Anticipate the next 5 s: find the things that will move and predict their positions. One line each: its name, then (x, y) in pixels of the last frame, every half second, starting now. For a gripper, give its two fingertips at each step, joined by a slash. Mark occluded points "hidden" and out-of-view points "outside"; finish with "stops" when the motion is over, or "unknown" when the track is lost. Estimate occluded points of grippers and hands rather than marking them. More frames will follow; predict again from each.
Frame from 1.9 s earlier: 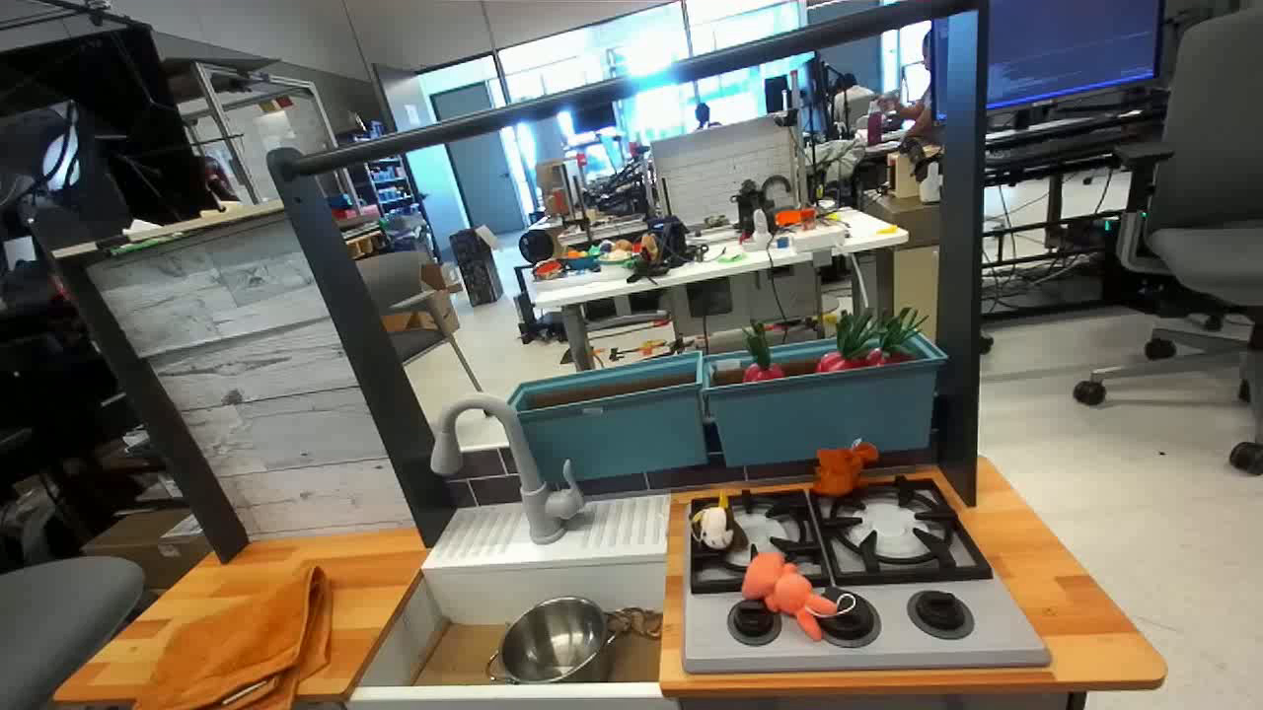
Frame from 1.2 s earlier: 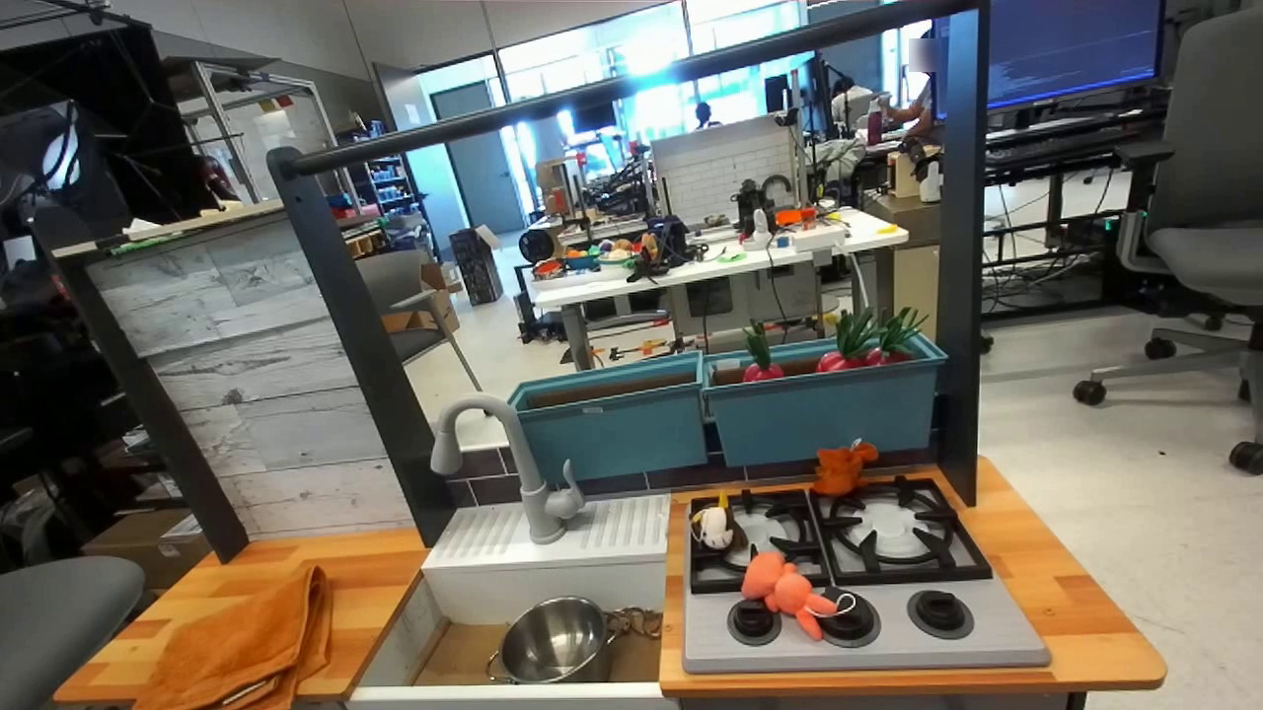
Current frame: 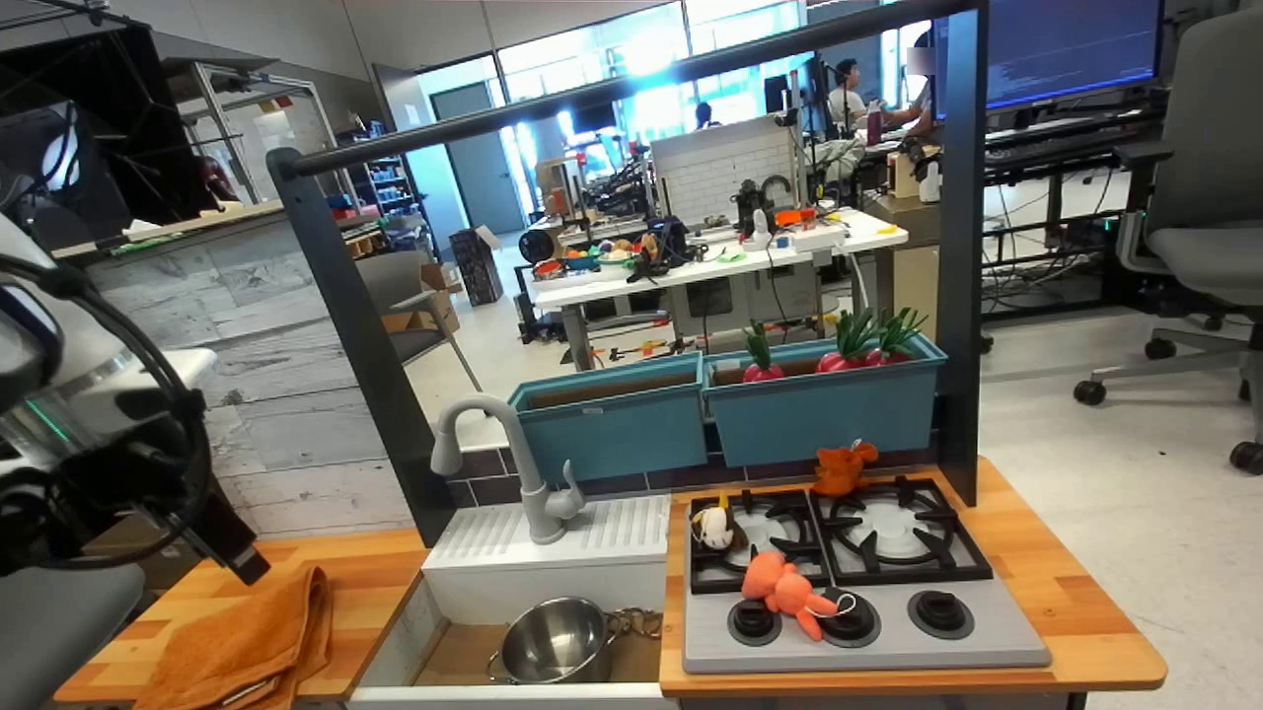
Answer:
orange cloth: (241, 649) (241, 649) (241, 649) (241, 649) (241, 649) (241, 649) (189, 657) (226, 631) (295, 597) (238, 616) (181, 635)
gripper: (259, 573)/(216, 551) (285, 634)/(256, 611) (297, 629)/(249, 620) (304, 609)/(245, 609) (264, 615)/(202, 619) (275, 637)/(218, 640) (225, 682)/(161, 686) (225, 640)/(168, 648) (391, 587)/(351, 577) (293, 608)/(245, 602) (177, 655)/(119, 656)

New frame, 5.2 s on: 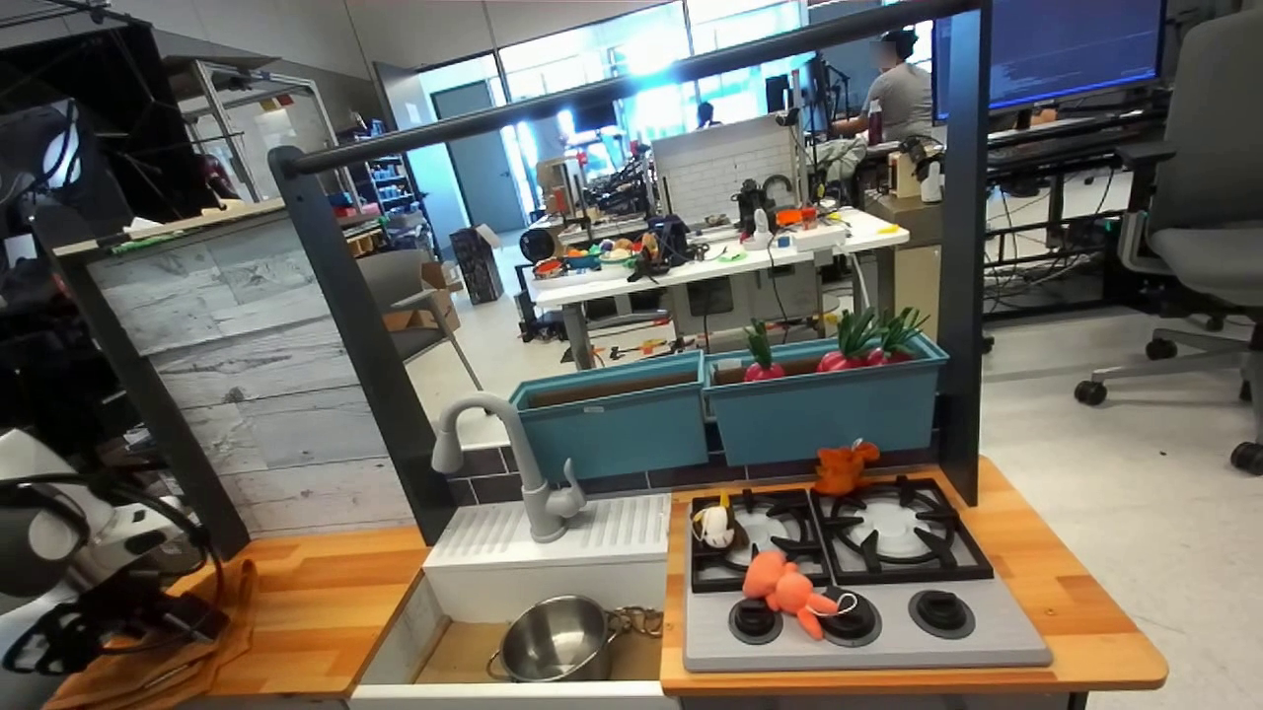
orange cloth: (158, 643) (278, 633) (194, 652) (149, 662) (244, 655) (262, 643) (206, 628) (228, 616) (250, 605) (124, 644) (206, 642)
gripper: (218, 651)/(165, 649) (337, 640)/(297, 629) (234, 673)/(179, 675) (197, 679)/(142, 682) (330, 667)/(292, 655) (291, 661)/(249, 651) (272, 621)/(234, 614) (423, 580)/(396, 562) (332, 598)/(295, 587) (165, 661)/(118, 650) (251, 663)/(215, 648)

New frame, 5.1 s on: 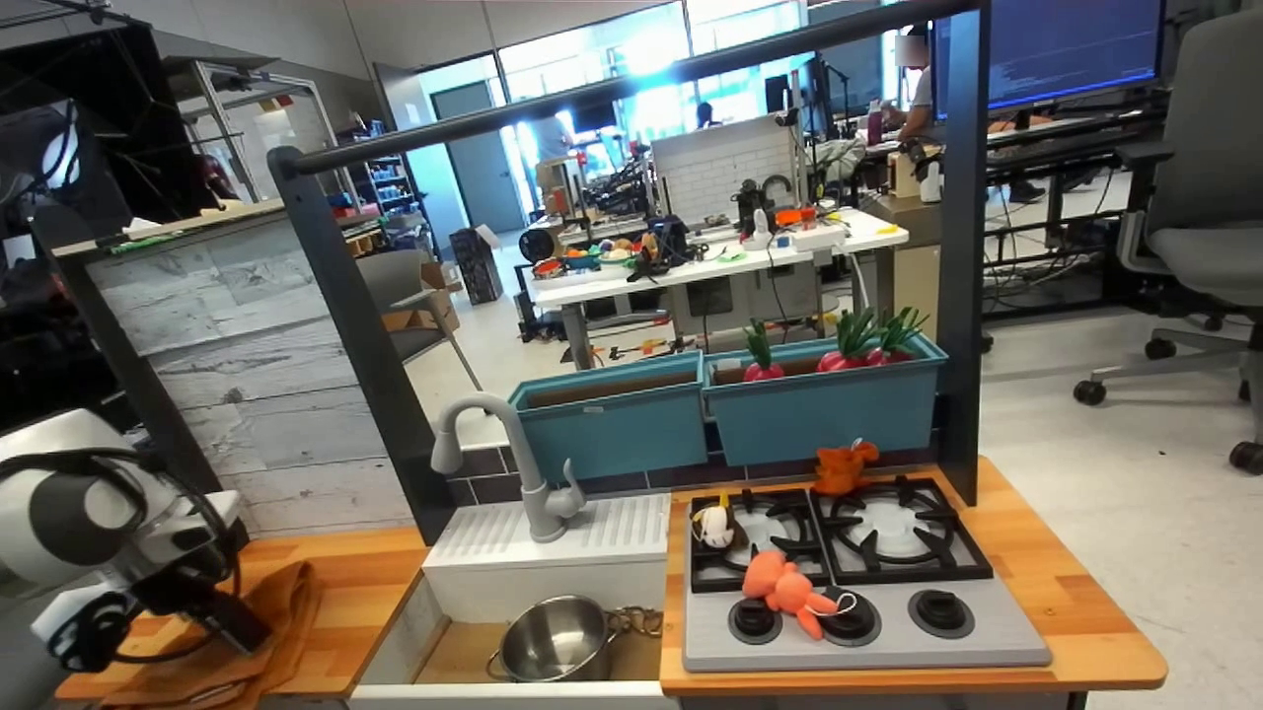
orange cloth: (219, 641) (283, 641) (175, 636) (269, 590) (270, 593) (144, 634) (245, 630) (255, 636) (166, 652) (198, 649) (265, 640)
gripper: (272, 660)/(238, 644) (326, 655)/(297, 637) (197, 649)/(159, 637) (331, 591)/(301, 574) (342, 591)/(306, 577) (158, 661)/(107, 649) (284, 645)/(249, 625) (307, 647)/(273, 630) (178, 679)/(138, 671) (287, 650)/(258, 634) (305, 578)/(269, 563)

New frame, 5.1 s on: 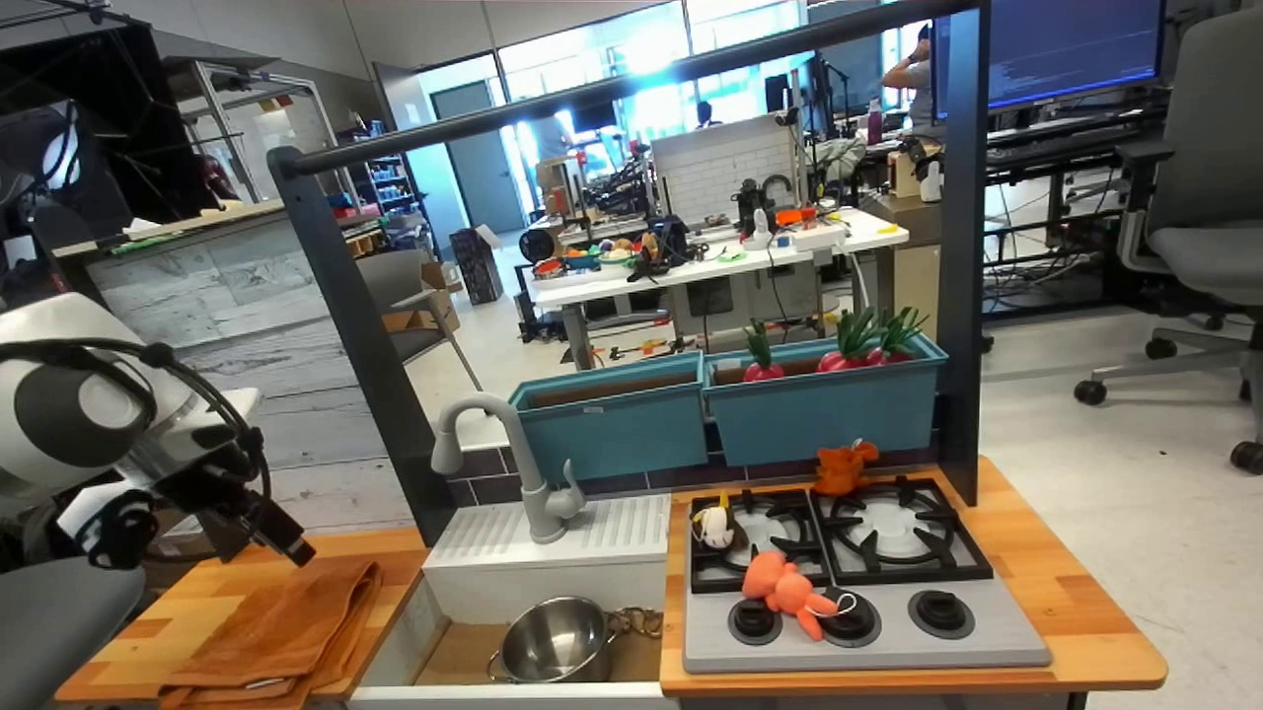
gripper: (307, 560)/(272, 544) (321, 519)/(292, 497) (348, 513)/(316, 500) (455, 443)/(428, 416) (505, 431)/(455, 423) (644, 414)/(583, 404) (675, 448)/(611, 437) (748, 491)/(685, 472) (756, 496)/(694, 474) (752, 524)/(696, 498) (734, 531)/(704, 516)

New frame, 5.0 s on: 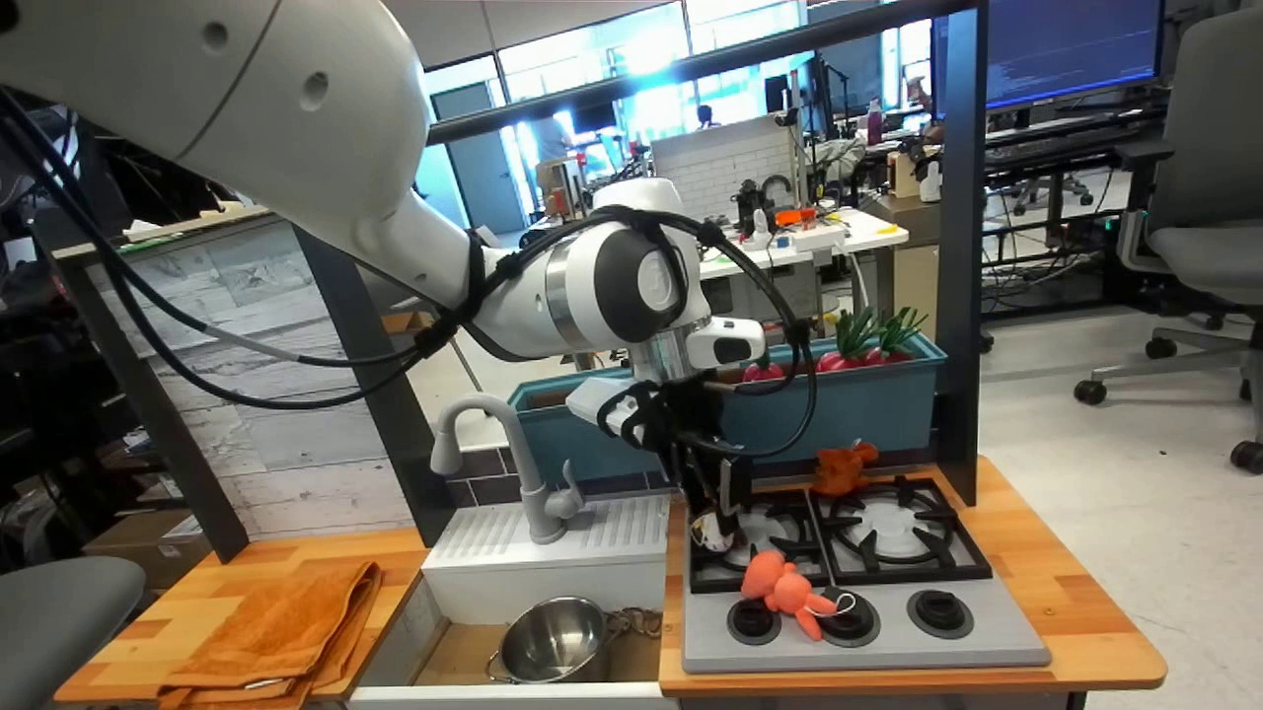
white and brown plush toy: (716, 529) (660, 527) (562, 534) (507, 573) (523, 601) (539, 628) (547, 641) stops
gripper: (734, 531)/(704, 516) (671, 528)/(662, 525) (555, 536)/(546, 534) (510, 567)/(494, 565) (573, 545)/(521, 547) (726, 407)/(657, 415) (767, 431)/(695, 433) (805, 505)/(734, 492) (815, 553)/(749, 539) (850, 550)/(771, 531) (866, 569)/(776, 546)

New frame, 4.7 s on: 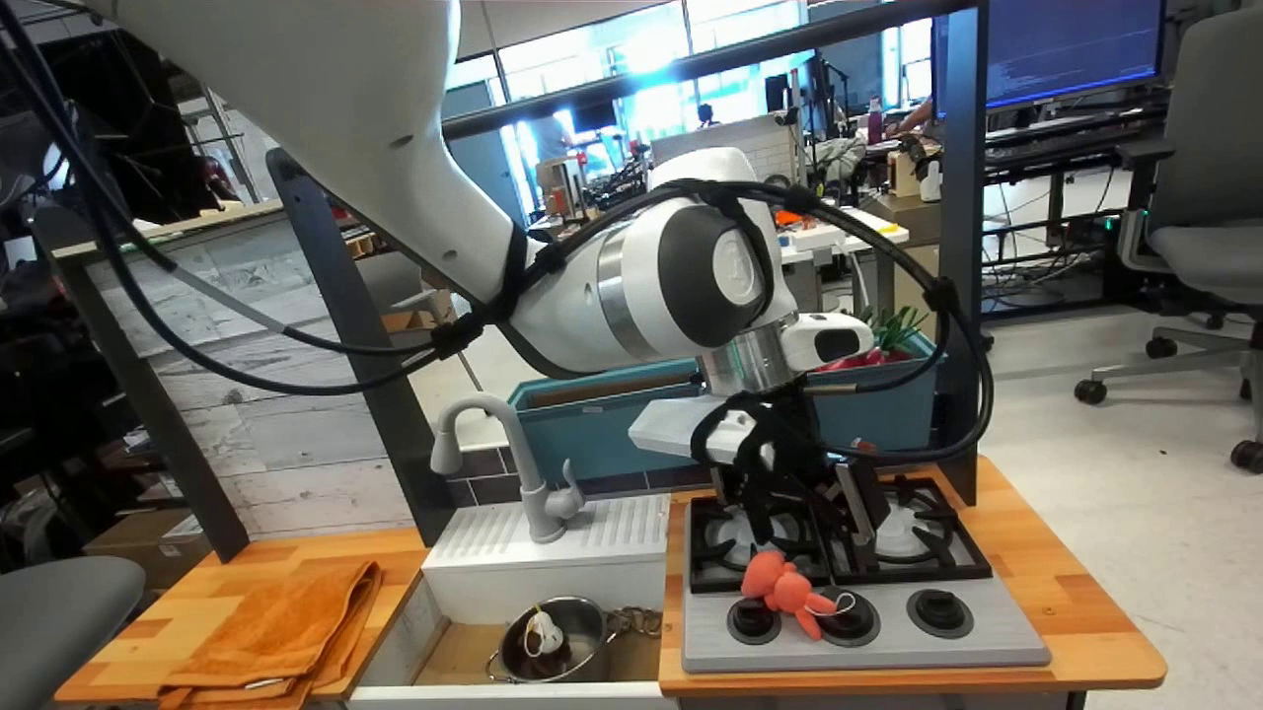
pink plush bunny: (785, 590) (785, 590) (783, 592) (767, 579) (787, 540) (678, 548) (562, 558) (544, 608) (566, 647) stops
gripper: (861, 564)/(773, 542) (856, 577)/(768, 554) (794, 587)/(737, 573) (768, 577)/(751, 574) (782, 535)/(774, 535) (680, 536)/(671, 537) (553, 550)/(545, 551) (521, 566)/(501, 569) (564, 564)/(525, 572) (568, 556)/(523, 565) (640, 408)/(573, 419)

